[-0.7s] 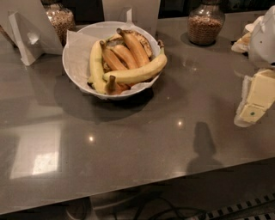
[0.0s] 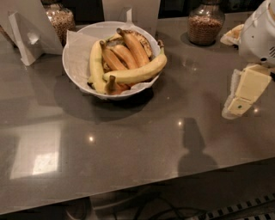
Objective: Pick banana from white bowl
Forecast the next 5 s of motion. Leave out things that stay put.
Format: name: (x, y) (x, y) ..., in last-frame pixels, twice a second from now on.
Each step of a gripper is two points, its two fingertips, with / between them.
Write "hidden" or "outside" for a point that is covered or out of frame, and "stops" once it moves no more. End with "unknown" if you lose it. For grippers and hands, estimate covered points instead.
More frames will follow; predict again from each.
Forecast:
robot gripper: (227, 116)/(222, 41) (203, 104)/(198, 30) (180, 92)/(174, 20) (164, 84)/(158, 12) (156, 81)/(148, 18) (146, 78)/(138, 28) (143, 77)/(137, 43) (142, 78)/(136, 53) (143, 79)/(137, 56) (143, 82)/(138, 59) (141, 83)/(136, 61)

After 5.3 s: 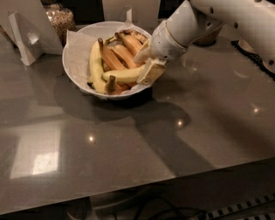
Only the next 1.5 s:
yellow banana: (138, 72) (137, 72) (135, 68) (132, 61)
robot gripper: (140, 83)/(135, 61) (139, 83)/(135, 65) (139, 79)/(135, 61) (139, 73)/(135, 55)

